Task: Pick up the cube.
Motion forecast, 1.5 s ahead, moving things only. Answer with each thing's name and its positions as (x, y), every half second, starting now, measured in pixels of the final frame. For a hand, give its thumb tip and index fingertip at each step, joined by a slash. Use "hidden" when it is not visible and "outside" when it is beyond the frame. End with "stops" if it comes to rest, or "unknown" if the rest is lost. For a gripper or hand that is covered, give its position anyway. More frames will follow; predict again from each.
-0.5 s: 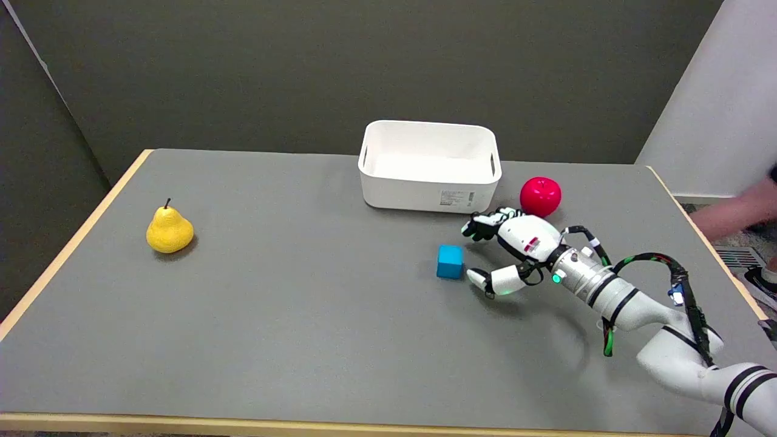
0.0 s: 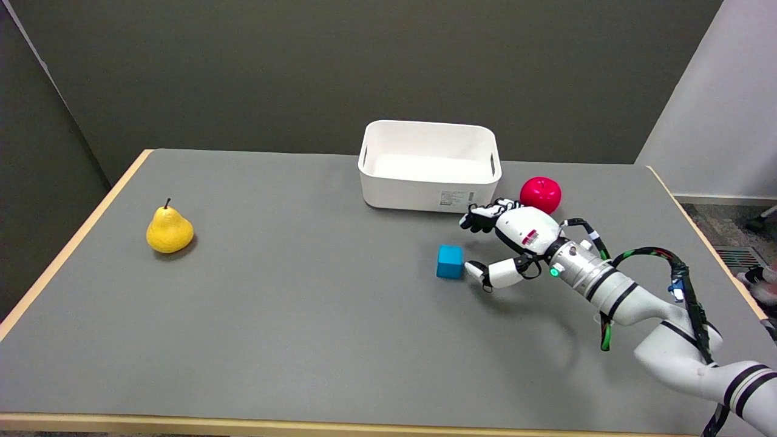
white robot hand: (466, 265)/(463, 226) (452, 268)/(449, 228) (444, 270)/(445, 236) (442, 272)/(447, 242)

